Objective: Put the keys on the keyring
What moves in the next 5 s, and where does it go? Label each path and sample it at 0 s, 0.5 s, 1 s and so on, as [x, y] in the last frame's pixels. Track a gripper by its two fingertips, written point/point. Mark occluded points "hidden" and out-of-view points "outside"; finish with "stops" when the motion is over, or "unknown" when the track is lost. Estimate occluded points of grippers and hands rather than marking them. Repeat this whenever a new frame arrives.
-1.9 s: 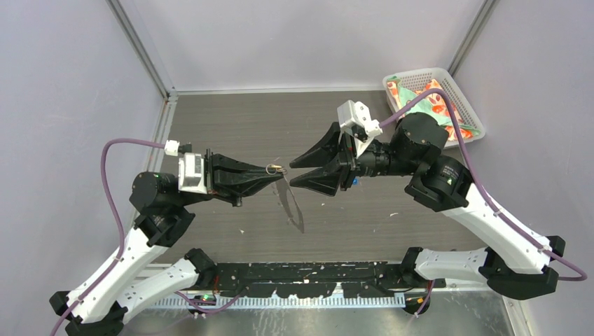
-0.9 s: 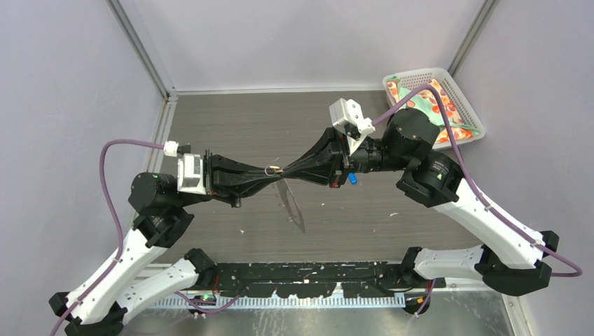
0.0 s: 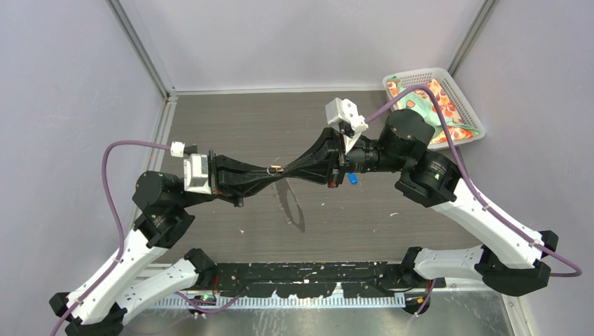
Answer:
flat metal keyring plate: [291, 204] [299, 211] [303, 221] [307, 230] [301, 230] [285, 218] [279, 215] [283, 216] [284, 218] [287, 221] [289, 224]
key with yellow tag: [276, 168] [284, 179] [287, 194] [293, 209] [292, 214] [283, 200] [281, 193] [283, 194] [285, 193] [286, 195] [287, 201]
robot's left gripper: [285, 171]/[285, 171] [274, 174]/[277, 185] [284, 181]/[285, 195] [284, 221]/[280, 235] [279, 199]/[280, 211] [284, 190]/[284, 200] [278, 186]/[279, 194] [284, 184]/[285, 191] [288, 192]/[288, 194] [286, 195]/[286, 196] [287, 201]/[287, 202]
robot's right gripper: [282, 170]/[282, 170] [293, 175]/[293, 175] [288, 194]/[288, 194] [290, 214]/[290, 214] [301, 207]/[301, 207] [285, 192]/[285, 192] [285, 187]/[285, 187] [286, 189]/[286, 189] [288, 190]/[288, 190] [288, 198]/[289, 184] [285, 197]/[284, 184]

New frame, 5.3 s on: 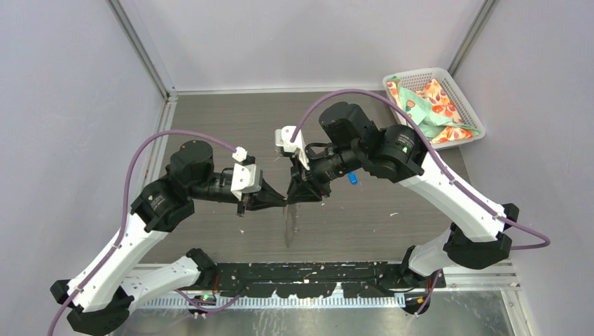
flat metal keyring plate: [290, 225] [290, 225] [291, 224] [290, 218] [286, 216] [284, 216] [287, 217] [291, 230] [282, 223] [278, 216] [278, 216]
key with yellow tag: [287, 203] [287, 203] [287, 205] [287, 198] [283, 198] [282, 197] [283, 197] [281, 213] [269, 201] [264, 194] [264, 194]
robot's left gripper: [287, 202]/[287, 203] [287, 202]/[287, 203] [287, 201]/[287, 202] [283, 192]/[283, 205] [276, 175]/[278, 190] [279, 192]/[279, 200] [280, 197]/[279, 198] [281, 194]/[280, 206] [270, 178]/[273, 189] [252, 170]/[262, 185] [255, 175]/[268, 182]
robot's right gripper: [288, 201]/[287, 195] [287, 198]/[286, 194] [286, 197]/[286, 197] [290, 191]/[290, 191] [285, 189]/[285, 189] [286, 187]/[286, 187] [288, 186]/[288, 186] [287, 181]/[287, 181] [294, 191]/[296, 183] [298, 195]/[307, 184] [304, 189]/[313, 179]

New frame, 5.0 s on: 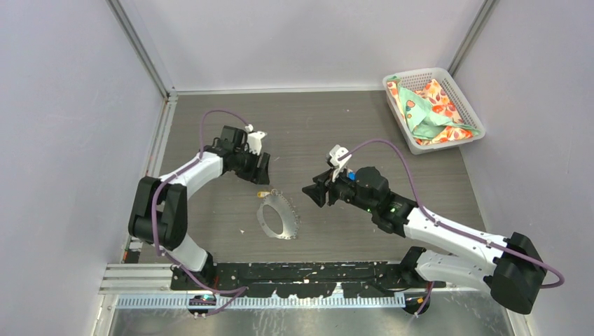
flat metal keyring plate: [278, 216] [278, 216] [278, 216] [278, 216] [278, 216] [280, 213] [286, 208] [294, 203] [303, 198] stops
key with yellow tag: [264, 194] [264, 194] [264, 194] [264, 194] [264, 193] [274, 190] [290, 185] [294, 189] [297, 193] [299, 191] [299, 188]
robot's left gripper: [256, 177]/[268, 182] [264, 183]/[270, 185] [264, 185]/[269, 186] [266, 184]/[268, 185] [268, 184]/[268, 184] [273, 173]/[273, 173] [281, 173]/[281, 174] [288, 176]/[288, 176] [292, 179]/[292, 180] [295, 176]/[295, 176] [296, 170]/[296, 171]

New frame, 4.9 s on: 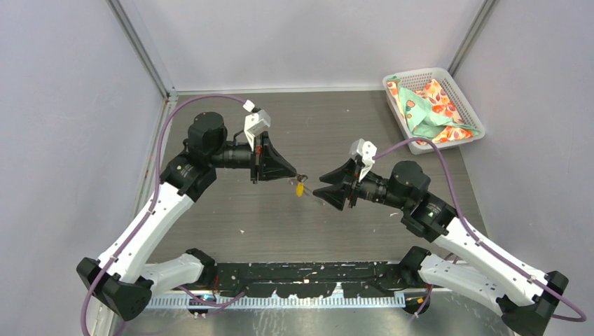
flat metal keyring plate: [307, 192] [304, 195] [299, 187] [300, 192] [304, 189] [301, 184] [306, 187] [306, 185] [298, 180] [301, 184] [304, 184]
key with yellow tag: [300, 188] [297, 179] [296, 171] [299, 171] [302, 170] [301, 167] [298, 164] [295, 162] [293, 162] [294, 168] [295, 168]
robot's left gripper: [296, 172]/[296, 172] [292, 157]/[292, 158] [289, 151]/[289, 152] stops
robot's right gripper: [314, 191]/[319, 178] [317, 189]/[324, 177] [312, 178]/[321, 168] [307, 179]/[316, 169] [304, 169]/[313, 159] [295, 166]/[304, 156] [294, 169]/[302, 161] [301, 175]/[306, 167] [299, 173]/[304, 166] [299, 170]/[301, 166] [299, 168]/[299, 168]

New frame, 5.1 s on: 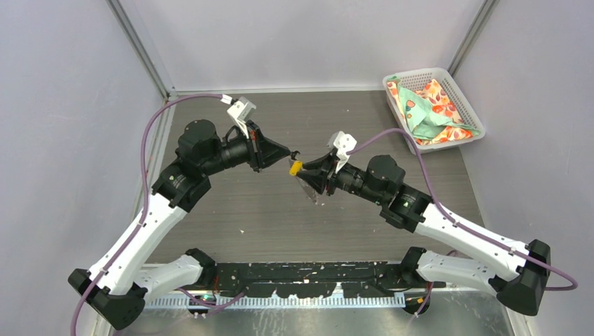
flat metal keyring plate: [305, 184] [303, 182] [300, 180] [297, 178] [300, 186] [309, 196] [316, 202] [315, 200] [316, 201] [314, 205] [313, 208]
key with yellow tag: [295, 168] [296, 170] [294, 168] [290, 162] [292, 167] [300, 183] [305, 192] [302, 190] [298, 189] [298, 195] [301, 200]
robot's left gripper: [288, 150]/[289, 150] [288, 150]/[288, 150] [288, 150]/[288, 150] [288, 150]/[289, 150] [287, 150]/[287, 150] [284, 162]/[285, 162] [286, 152]/[295, 176] [305, 172]/[308, 183] [297, 181]/[298, 186] [295, 184]/[295, 185] [299, 171]/[300, 185]
robot's right gripper: [298, 172]/[302, 165] [302, 175]/[308, 165] [297, 173]/[303, 163] [296, 164]/[298, 161] [297, 165]/[297, 165] [306, 177]/[306, 177] [310, 185]/[310, 185] [308, 181]/[308, 181] [308, 184]/[308, 184] [309, 188]/[309, 188] [308, 190]/[308, 190]

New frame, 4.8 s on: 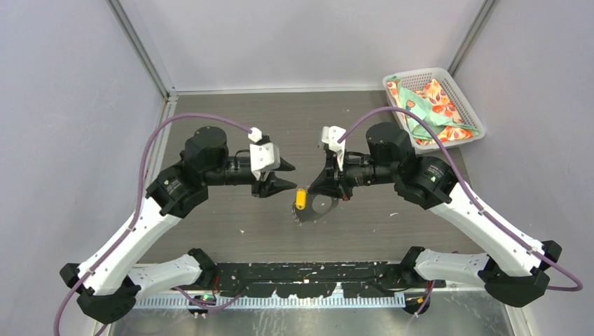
flat metal keyring plate: [314, 207] [313, 211] [310, 209] [305, 206] [306, 210] [308, 209] [308, 208] [307, 210] [304, 212] [302, 213] [306, 206]
robot's left gripper: [295, 170]/[297, 185] [304, 174]/[304, 181] [302, 184]/[301, 190] [302, 182]/[302, 186] [299, 192]/[299, 192] [298, 193]/[298, 194] [298, 194]/[298, 195] [298, 195]/[298, 195] [297, 195]/[297, 196] [298, 186]/[296, 203] [296, 168]/[296, 178]
robot's right gripper: [309, 189]/[309, 189] [310, 193]/[310, 193] [308, 188]/[308, 188] [304, 188]/[304, 188] [302, 189]/[302, 189] [299, 183]/[300, 171] [301, 192]/[301, 184] [297, 193]/[297, 189] [298, 196]/[298, 196] [304, 190]/[304, 190] [301, 180]/[301, 180]

